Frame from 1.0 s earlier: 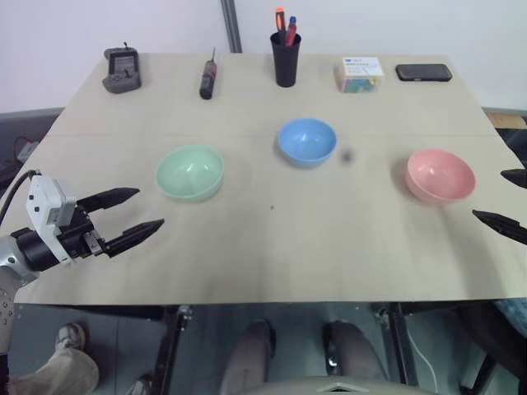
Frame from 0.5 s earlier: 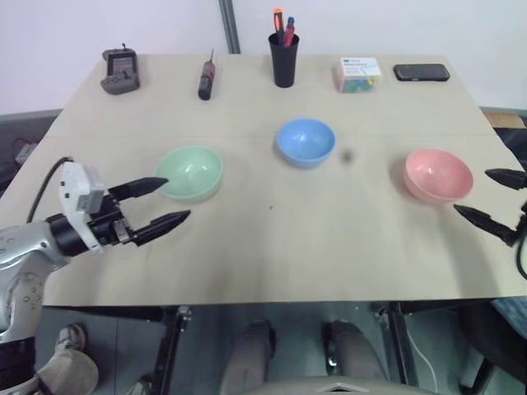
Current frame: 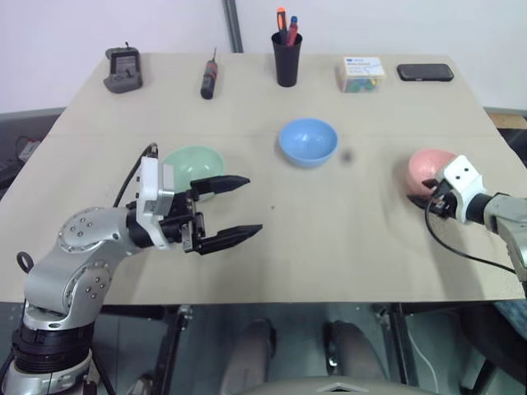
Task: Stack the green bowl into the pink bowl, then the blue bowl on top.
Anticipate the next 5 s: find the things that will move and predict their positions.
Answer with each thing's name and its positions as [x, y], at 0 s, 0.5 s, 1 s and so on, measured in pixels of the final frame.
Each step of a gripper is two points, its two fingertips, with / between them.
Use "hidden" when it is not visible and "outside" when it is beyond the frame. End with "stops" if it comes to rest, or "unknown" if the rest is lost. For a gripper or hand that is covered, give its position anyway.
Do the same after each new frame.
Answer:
pink bowl: [440, 176] [402, 163] [315, 191] [308, 195] stops
green bowl: [189, 173] [189, 173] [189, 173] [189, 173] [211, 171] [265, 166] [308, 179] [317, 194] [311, 191] stops
blue bowl: [306, 142] [306, 142] [306, 142] [306, 142] [306, 142] [306, 142] [306, 142] [306, 142] [306, 142] [306, 142] [307, 158]
left gripper: [250, 180]/[263, 226] [248, 189]/[262, 234] [248, 188]/[263, 230] [213, 178]/[236, 211] [219, 185]/[234, 212] [267, 191]/[274, 206] [297, 189]/[298, 201] [241, 132]/[246, 151] [291, 140]/[287, 158] [295, 148]/[289, 157] [296, 159]/[289, 174]
right gripper: [422, 183]/[407, 197] [391, 184]/[375, 191] [305, 207]/[300, 225] [310, 180]/[295, 222] [327, 174]/[309, 218] [366, 179]/[343, 219] [390, 181]/[364, 219] [382, 175]/[355, 213] [379, 169]/[350, 205] [382, 174]/[352, 209] [407, 183]/[376, 219]

